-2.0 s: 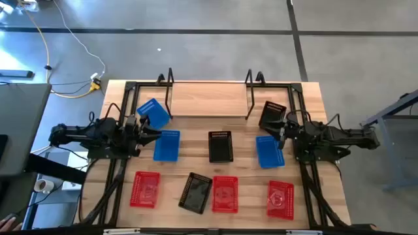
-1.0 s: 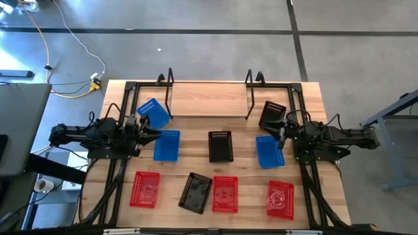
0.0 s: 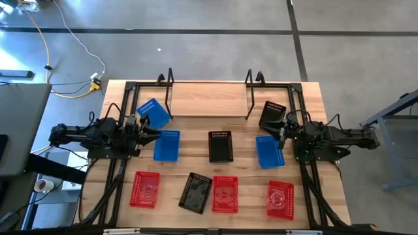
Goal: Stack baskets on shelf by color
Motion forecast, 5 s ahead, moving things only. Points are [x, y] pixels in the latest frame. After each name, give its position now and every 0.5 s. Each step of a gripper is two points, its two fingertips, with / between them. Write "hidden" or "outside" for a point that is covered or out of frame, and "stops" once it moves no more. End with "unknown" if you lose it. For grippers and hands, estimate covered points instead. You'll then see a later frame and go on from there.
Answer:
robot's right gripper: [263, 128]/[265, 123] [263, 128]/[265, 123] [263, 128]/[265, 123] [263, 127]/[265, 124] [268, 120]/[268, 117] [276, 111]/[275, 107] [256, 123]/[256, 118] [238, 143]/[238, 136] [229, 159]/[230, 153] [224, 167]/[224, 160] [222, 167]/[222, 160]

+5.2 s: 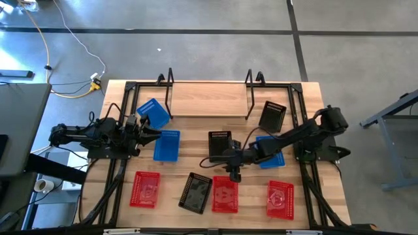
black plastic basket: [221, 146] [221, 146] [223, 143] [220, 149] [215, 147] [218, 133] [226, 115] [231, 103] [234, 102] stops
robot's right gripper: [222, 167]/[222, 160] [223, 164]/[224, 158] [224, 160]/[224, 160] [222, 165]/[222, 165] [215, 161]/[215, 161] [217, 146]/[217, 146] [229, 123]/[229, 123] [234, 119]/[234, 119] [236, 116]/[236, 116] stops

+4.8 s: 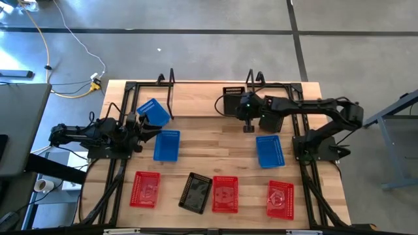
robot's left gripper: [162, 128]/[161, 131] [162, 128]/[161, 131] [162, 128]/[161, 131] [162, 126]/[161, 129] [161, 123]/[160, 125] [161, 127]/[160, 129] [163, 139]/[163, 142] [168, 148]/[167, 152] [166, 159]/[166, 162] [167, 161]/[167, 165] [168, 161]/[168, 165]
robot's right gripper: [237, 114]/[237, 114] [238, 113]/[238, 113] [238, 113]/[239, 110] [237, 112]/[237, 109] [235, 110]/[236, 107] [232, 117]/[233, 115] [233, 119]/[234, 117] [234, 121]/[235, 119] [235, 122]/[236, 120] [235, 124]/[236, 122] [234, 126]/[236, 123]

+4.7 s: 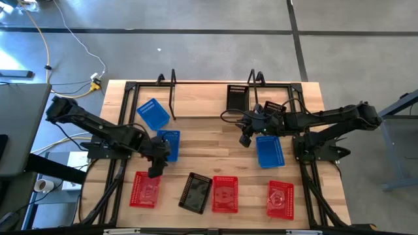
blue plastic basket: [167, 146] [167, 146] [167, 146] [167, 146] [168, 143] [176, 129] [183, 114] [186, 101] stops
robot's left gripper: [168, 161]/[167, 166] [168, 161]/[168, 165] [168, 159]/[168, 163] [167, 160]/[167, 164] [172, 163]/[172, 163] [181, 157]/[181, 157] [188, 134]/[188, 134] [189, 113]/[189, 113] stops
robot's right gripper: [235, 124]/[236, 122] [234, 126]/[236, 123] [234, 126]/[236, 123] [235, 125]/[236, 123] [234, 125]/[236, 123] [234, 126]/[235, 124] [233, 124]/[233, 123] [234, 119]/[235, 118] [236, 115]/[236, 114] [236, 112]/[237, 111] [236, 111]/[237, 110]

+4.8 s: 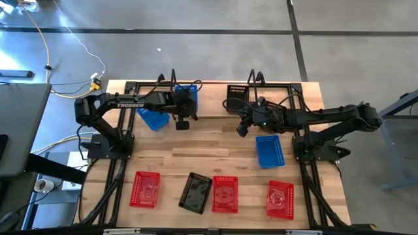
robot's left gripper: [190, 111]/[190, 111] [190, 111]/[190, 112] [189, 111]/[190, 115] [188, 107]/[189, 114] [185, 111]/[188, 117] [186, 131]/[187, 137] [177, 158]/[177, 165] stops
robot's right gripper: [236, 111]/[237, 110] [238, 109]/[239, 108] [241, 106]/[242, 105] [241, 106]/[242, 105] [236, 118]/[237, 117] [233, 137]/[233, 136] [228, 157]/[228, 155] [226, 186]/[226, 184] [229, 207]/[229, 201] [225, 216]/[225, 209] [226, 217]/[226, 211]

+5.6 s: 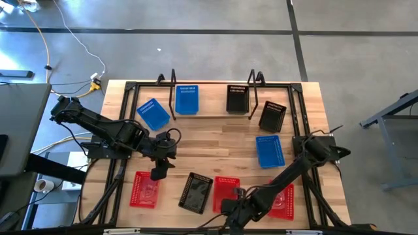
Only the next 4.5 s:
red plastic basket: [226, 195] [227, 191] [222, 165] [224, 139] [223, 115] [216, 98] [212, 100] stops
robot's left gripper: [175, 160]/[175, 167] [175, 159]/[175, 167] [177, 155]/[177, 162] [178, 149]/[179, 156] [180, 140]/[181, 147] [180, 132]/[182, 139] [180, 128]/[182, 134] stops
robot's right gripper: [229, 215]/[229, 215] [228, 206]/[228, 206] [224, 180]/[224, 180] [229, 154]/[229, 154] [224, 129]/[224, 129] [218, 112]/[218, 112] [216, 112]/[216, 112] [215, 115]/[215, 115] [215, 112]/[215, 112] [215, 113]/[215, 111]

